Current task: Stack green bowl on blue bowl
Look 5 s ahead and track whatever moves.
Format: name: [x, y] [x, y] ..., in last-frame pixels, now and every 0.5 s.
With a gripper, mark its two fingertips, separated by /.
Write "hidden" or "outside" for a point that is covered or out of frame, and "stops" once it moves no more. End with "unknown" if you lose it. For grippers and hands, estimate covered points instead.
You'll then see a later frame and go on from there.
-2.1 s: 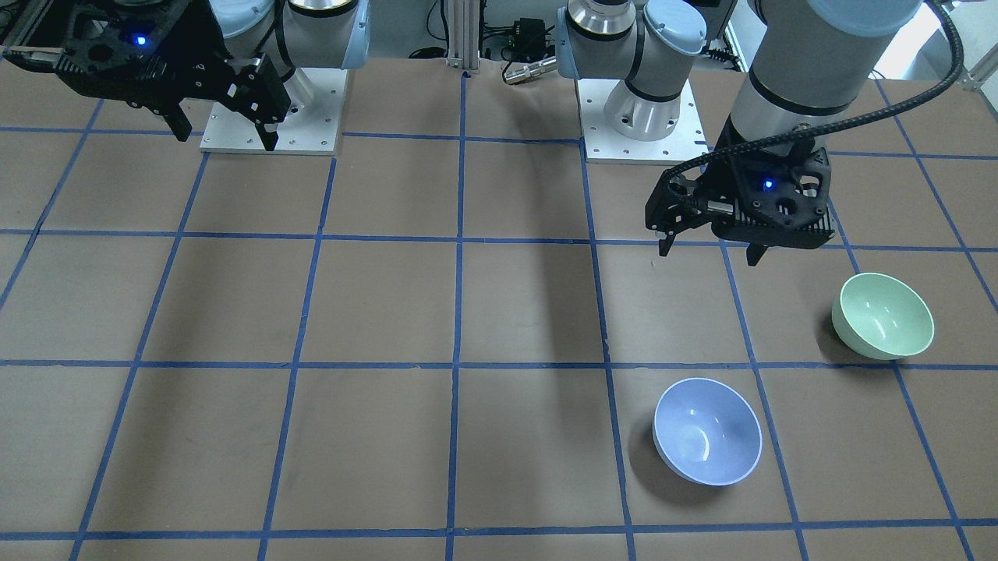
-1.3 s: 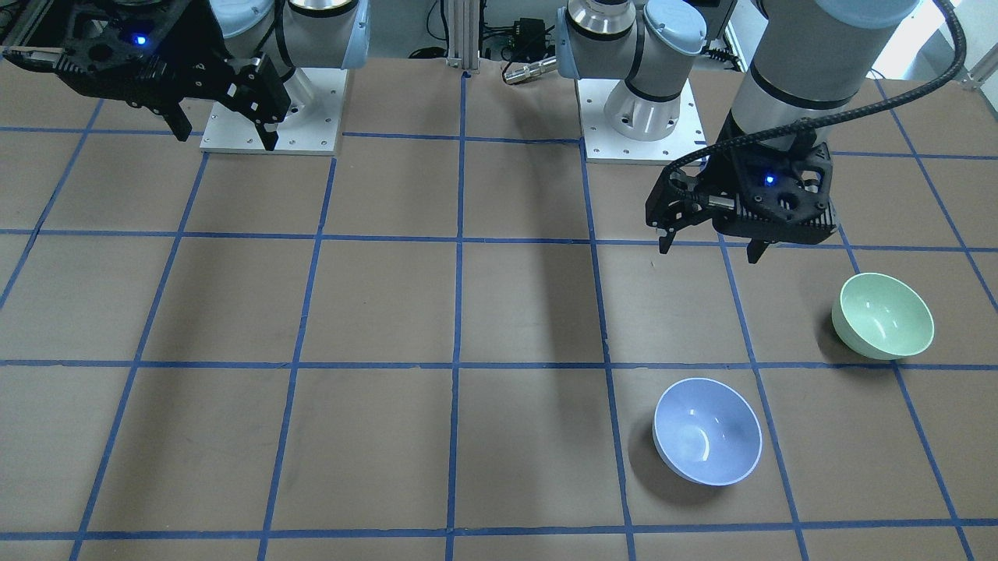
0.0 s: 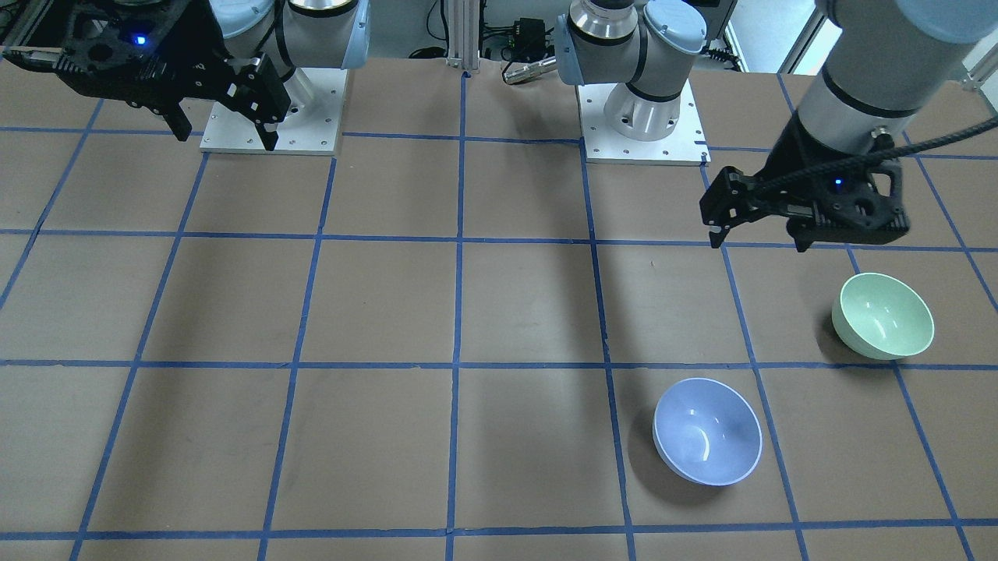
robot's left gripper: [788, 247]/[710, 243] [880, 248]/[806, 247] [929, 254]/[862, 247] [965, 274]/[901, 265] [974, 294]/[915, 283] [968, 310]/[916, 299] [953, 318]/[906, 311] [932, 322]/[888, 316] [926, 324]/[883, 317] [921, 325]/[879, 318] [913, 325]/[878, 319]

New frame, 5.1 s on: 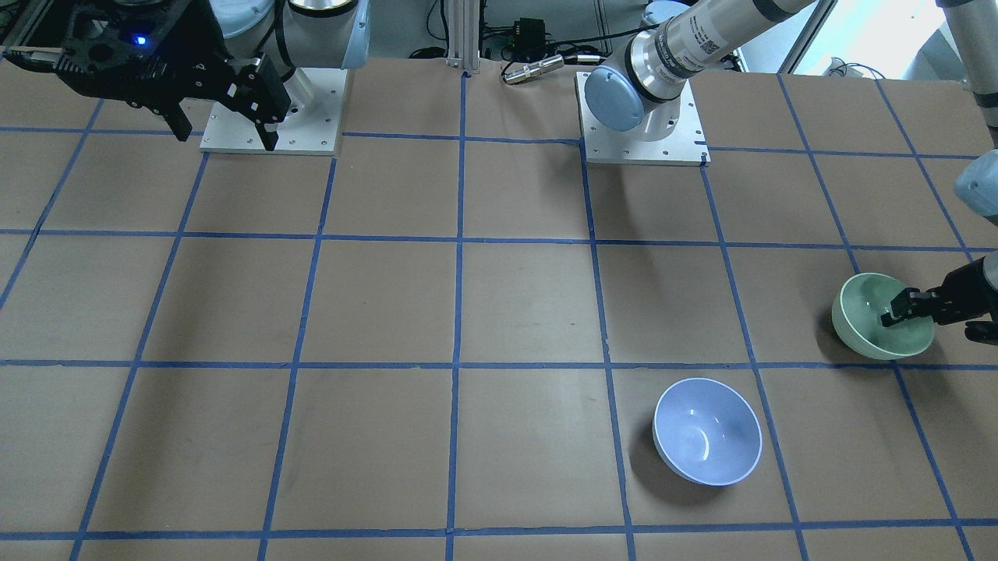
green bowl: [883, 316] [880, 312] [877, 308] [874, 304] [870, 300] [853, 314] [823, 343] [794, 372] [764, 394] [742, 409] [735, 414]
robot's left gripper: [906, 325]/[880, 321] [890, 322]/[884, 321] [888, 320]/[882, 318] [890, 318]/[885, 317] [887, 313]/[882, 312] [879, 319]/[874, 317] [851, 345]/[846, 344] [818, 375]/[812, 375] [783, 397]/[778, 398] [765, 409]/[760, 410] [759, 414]/[753, 415]

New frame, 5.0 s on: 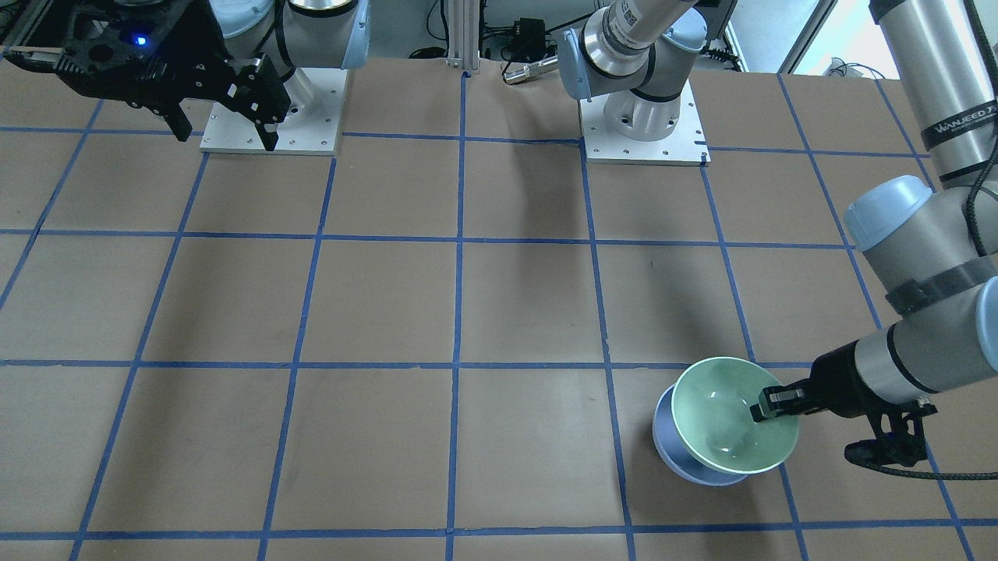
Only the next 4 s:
green bowl: [734, 415] [724, 420] [713, 426] stops
robot's left gripper: [759, 414]/[753, 415] [753, 415]/[748, 415] [756, 413]/[742, 414] [787, 406]/[736, 408] [778, 382]/[716, 380] [732, 315]/[656, 310] [735, 239]/[654, 233] [729, 213]/[650, 207] [747, 213]/[665, 206]

